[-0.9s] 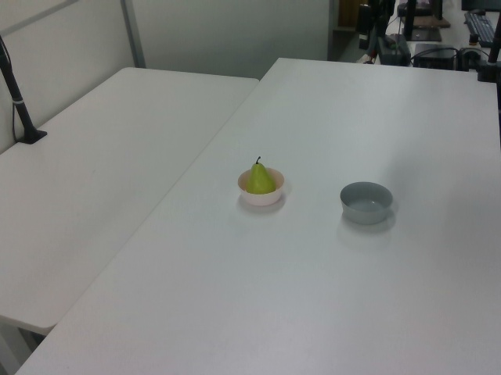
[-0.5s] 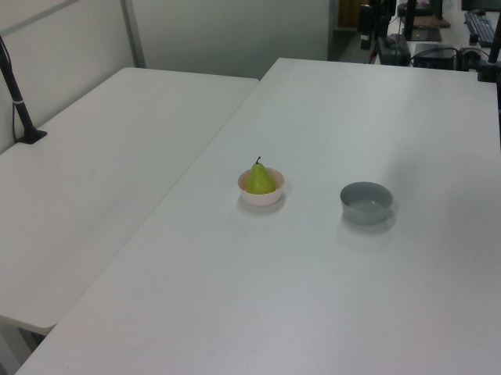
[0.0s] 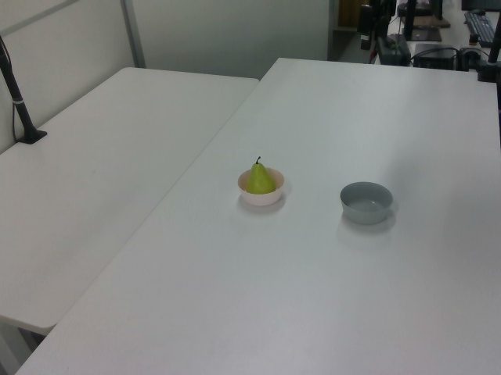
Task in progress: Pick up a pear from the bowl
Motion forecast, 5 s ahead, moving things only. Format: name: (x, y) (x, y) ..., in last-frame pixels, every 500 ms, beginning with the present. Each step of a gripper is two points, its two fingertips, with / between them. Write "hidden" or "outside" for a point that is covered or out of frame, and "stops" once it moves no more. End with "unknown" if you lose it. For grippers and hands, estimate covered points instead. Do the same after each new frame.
green pear: (261, 180) (261, 180) (261, 180) (261, 180) (261, 180) (261, 180) (261, 180) (258, 178) (253, 164) (260, 130) (296, 100)
gripper: (382, 38)/(366, 49) (382, 39)/(366, 51) (351, 60)/(339, 73) (288, 105)/(276, 120) (272, 139)/(260, 157) (273, 160)/(263, 179) (268, 171)/(260, 188) (265, 173)/(258, 188) (258, 161)/(251, 175) (260, 130)/(253, 142) (309, 88)/(302, 98)

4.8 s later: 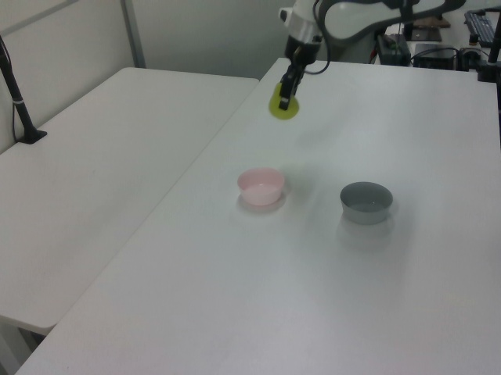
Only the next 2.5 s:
green pear: (283, 102) (325, 95) (324, 126) (323, 135) stops
gripper: (290, 98)/(283, 109) (330, 90)/(325, 100) (329, 119)/(324, 130) (327, 128)/(323, 141) (346, 76)/(335, 89) (376, 50)/(364, 63)

